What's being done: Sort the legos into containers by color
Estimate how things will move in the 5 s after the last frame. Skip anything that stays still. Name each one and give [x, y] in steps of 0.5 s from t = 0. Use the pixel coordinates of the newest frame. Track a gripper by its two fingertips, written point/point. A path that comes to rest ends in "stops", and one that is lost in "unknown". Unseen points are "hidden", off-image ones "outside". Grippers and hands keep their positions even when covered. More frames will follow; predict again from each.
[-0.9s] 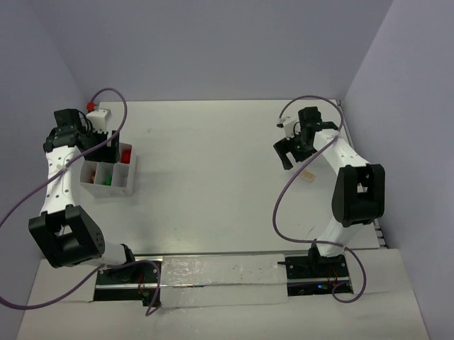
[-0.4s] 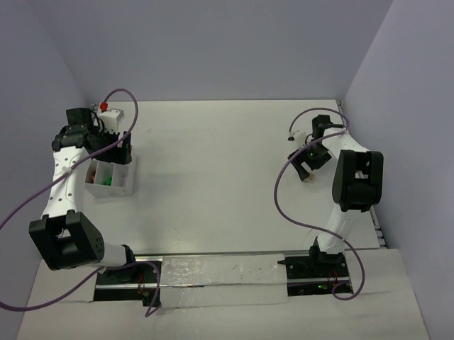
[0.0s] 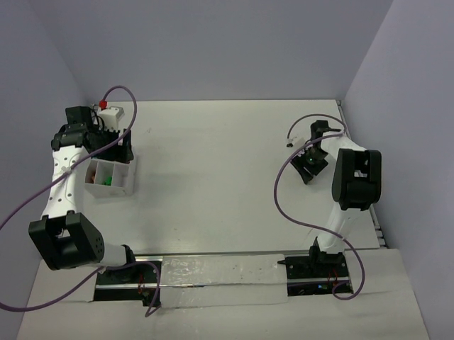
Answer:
tan lego brick: hidden hidden [211, 160] [196, 161] hidden [146, 154] hidden hidden [122, 180] stops
robot's left gripper: [114, 154]/[133, 157] [132, 153]/[147, 152] [178, 152]/[187, 147] [191, 158]/[199, 153] [196, 158]/[196, 158] [165, 149]/[166, 149] [130, 162]/[132, 163] [122, 172]/[123, 172] [113, 172]/[129, 175] [127, 127]/[152, 133] [159, 137]/[181, 142]
robot's right gripper: [305, 183]/[315, 175] [292, 175]/[296, 170] [214, 169]/[217, 162] [199, 170]/[202, 162] [197, 166]/[200, 159] [202, 170]/[212, 151] [217, 166]/[229, 149] [218, 167]/[229, 150] [218, 168]/[230, 152] [247, 144]/[265, 133] [275, 149]/[299, 145]

